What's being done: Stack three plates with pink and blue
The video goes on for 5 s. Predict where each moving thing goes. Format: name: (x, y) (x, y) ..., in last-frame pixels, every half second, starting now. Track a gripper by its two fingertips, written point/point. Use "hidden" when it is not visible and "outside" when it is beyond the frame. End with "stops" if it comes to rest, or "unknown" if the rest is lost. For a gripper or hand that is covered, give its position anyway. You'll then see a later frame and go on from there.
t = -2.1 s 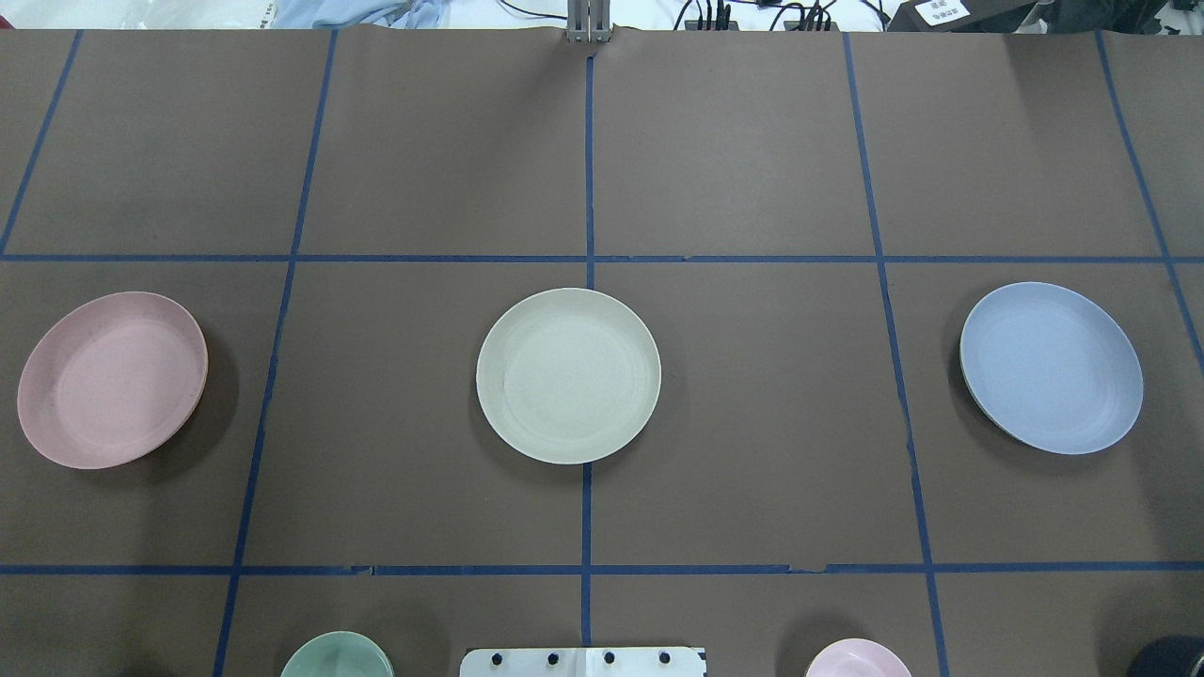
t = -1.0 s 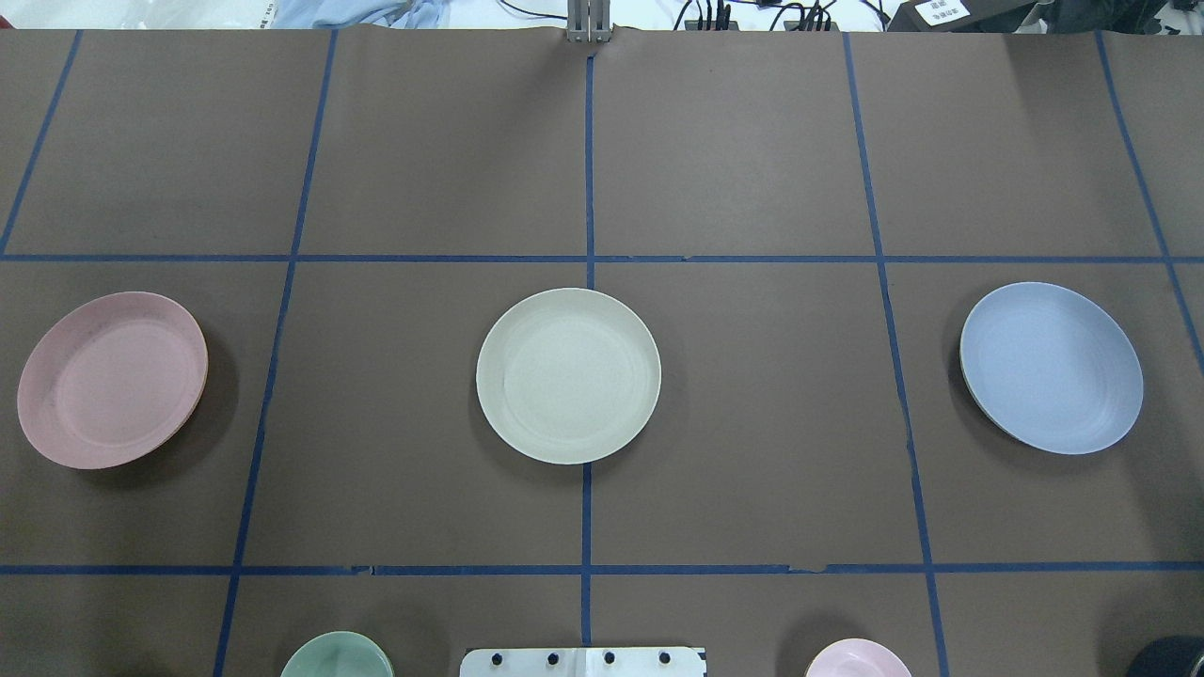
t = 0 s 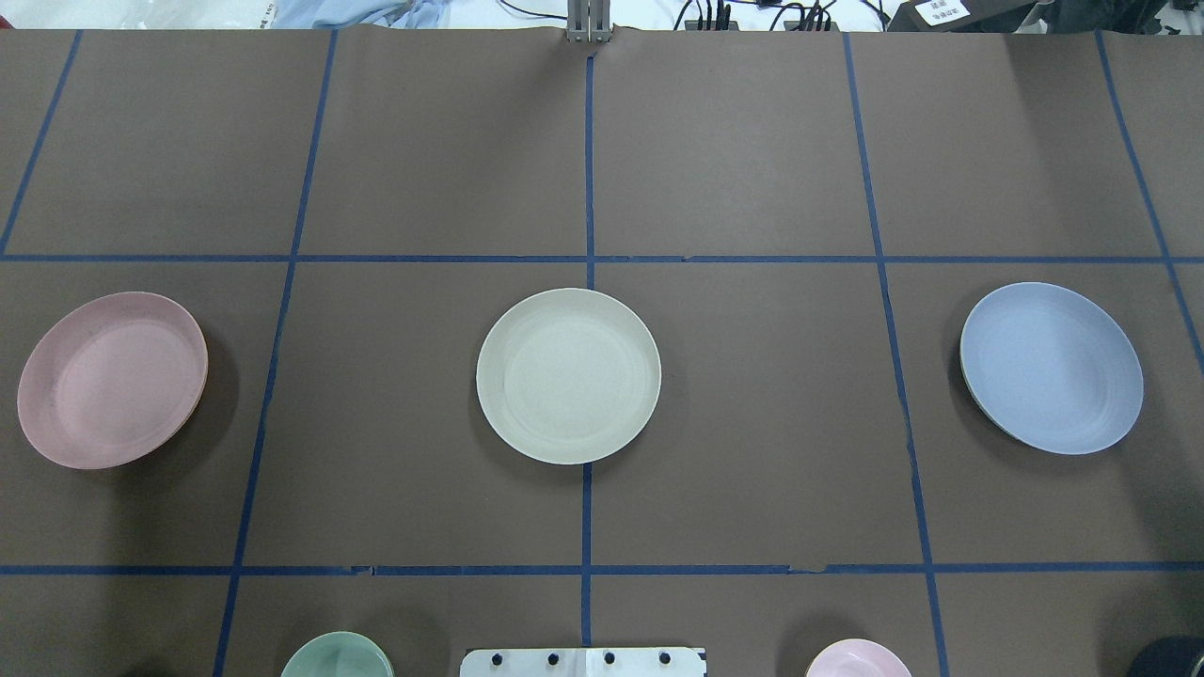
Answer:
pink plate: (113, 380) (113, 380) (114, 380) (115, 380) (157, 370) (264, 326) (444, 327) (555, 345) (566, 365) (570, 376) (570, 376)
robot's left gripper: outside outside (19, 326)/(63, 335) (56, 353)/(81, 358) (92, 341)/(99, 343) (191, 286)/(194, 287) (391, 259)/(395, 260) (477, 310)/(481, 311) (480, 329)/(510, 335) (423, 299)/(488, 317) (401, 296)/(465, 316)
robot's right gripper: outside (1160, 286)/outside (1154, 288)/outside (1154, 288)/outside (1153, 288)/outside (1152, 288)/outside (1152, 289)/outside (1152, 289)/outside (1152, 290)/outside (1157, 309)/outside (1122, 344)/(1181, 338)

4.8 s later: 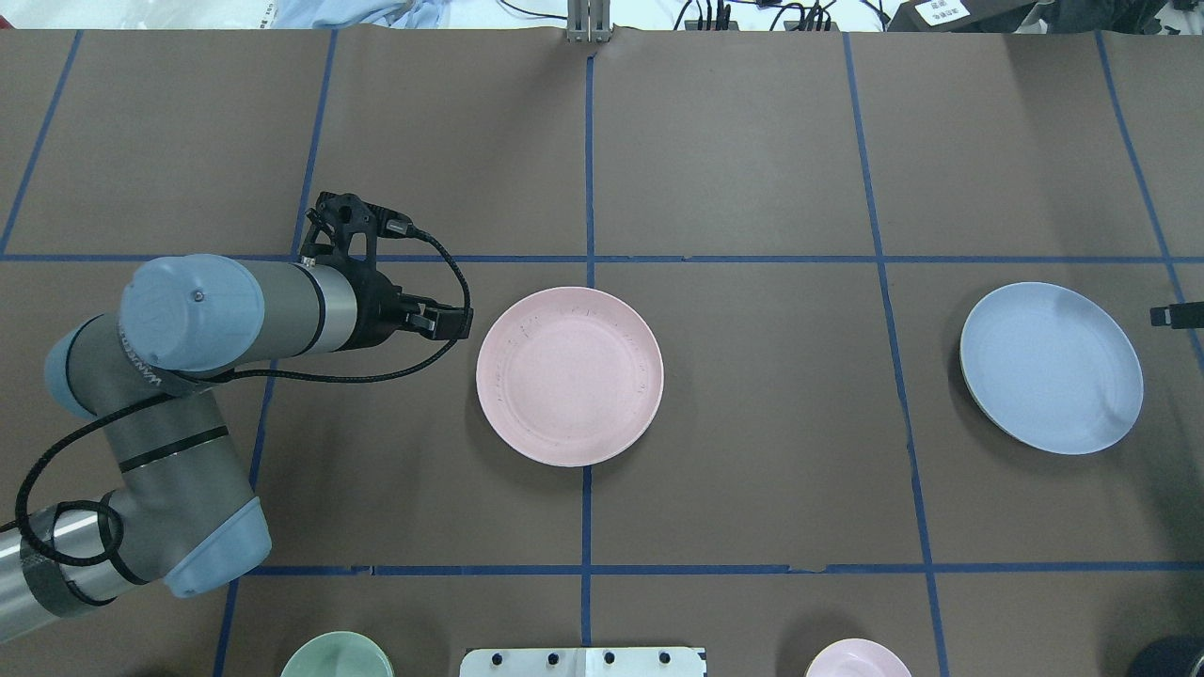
blue plate: (1052, 367) (1052, 367) (1027, 359) (1000, 350) (934, 317) (777, 278) (629, 317) (577, 368) stops
robot's left gripper: (404, 296)/(468, 317) (400, 295)/(464, 315) (400, 295)/(465, 315) (400, 297)/(465, 315) (326, 257)/(390, 284) (122, 183)/(183, 232) outside/(25, 208) outside/(9, 206) outside/(8, 208) outside outside
robot's right gripper: (1150, 326)/outside (1098, 364)/(1153, 357) (1113, 374)/(1125, 373) (1111, 368)/(1114, 367) (1024, 310)/(1027, 311) (855, 275)/(858, 276) (693, 346)/(697, 347) (663, 375)/(667, 376) (635, 339)/(693, 353) (771, 236)/(853, 238) (1048, 192)/(1129, 165)

